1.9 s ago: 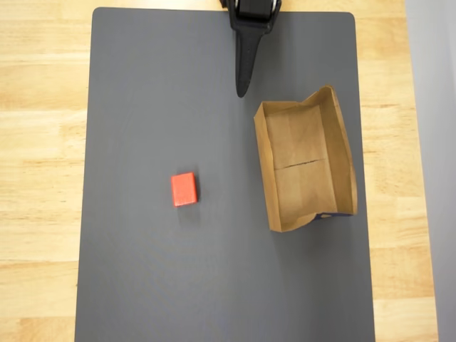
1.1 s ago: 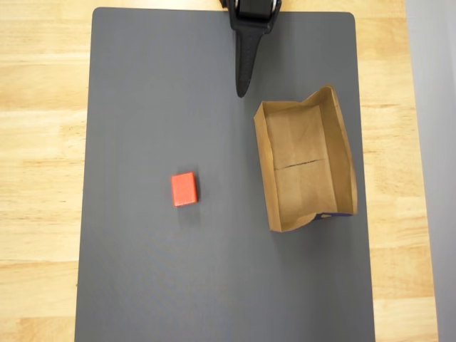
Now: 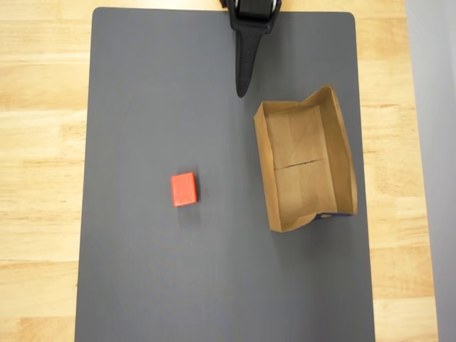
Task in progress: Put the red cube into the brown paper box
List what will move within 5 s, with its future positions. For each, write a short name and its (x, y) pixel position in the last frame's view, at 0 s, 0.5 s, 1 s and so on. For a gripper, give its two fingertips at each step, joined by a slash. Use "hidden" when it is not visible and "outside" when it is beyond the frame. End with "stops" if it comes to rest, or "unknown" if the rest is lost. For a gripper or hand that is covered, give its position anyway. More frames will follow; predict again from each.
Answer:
black gripper: (240, 96)/(242, 97) (240, 96)/(242, 97) (240, 96)/(242, 97) (240, 96)/(242, 97) (240, 96)/(242, 97) (240, 96)/(242, 97) (233, 102)/(235, 103) (215, 119)/(214, 130) (192, 141)/(188, 166) (174, 159)/(170, 199) (180, 166)/(181, 213)

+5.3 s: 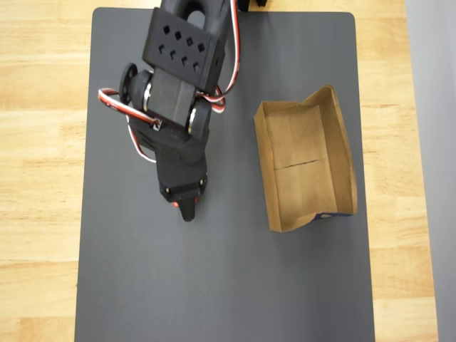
red cube: (184, 190) (184, 187) (180, 182) (220, 161) (259, 141) (281, 139) (294, 143) (301, 160) (300, 202) (309, 202) (309, 202)
brown paper box: (306, 160) (306, 160) (306, 160) (306, 160) (305, 159) (306, 159) (306, 160) (307, 161) (307, 165) (309, 171) (309, 171)
black gripper: (183, 170)/(188, 221) (180, 172)/(182, 204) (178, 168)/(177, 200) (214, 151)/(220, 180) (251, 133)/(262, 160) (270, 132)/(284, 159) (281, 136)/(298, 163) (288, 131)/(313, 162) (284, 130)/(312, 161) (266, 130)/(269, 132) (256, 115)/(258, 117)

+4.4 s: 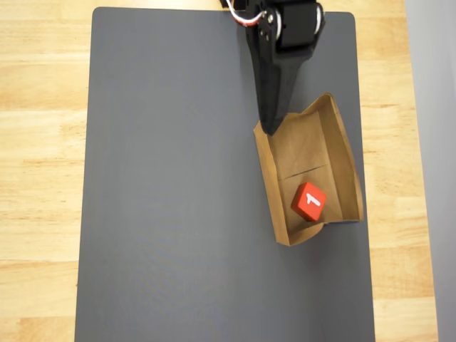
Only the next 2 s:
black gripper: (268, 133)/(271, 135) (258, 118)/(260, 120) (248, 103)/(249, 105) (244, 98)/(245, 99) (244, 98)/(245, 99)

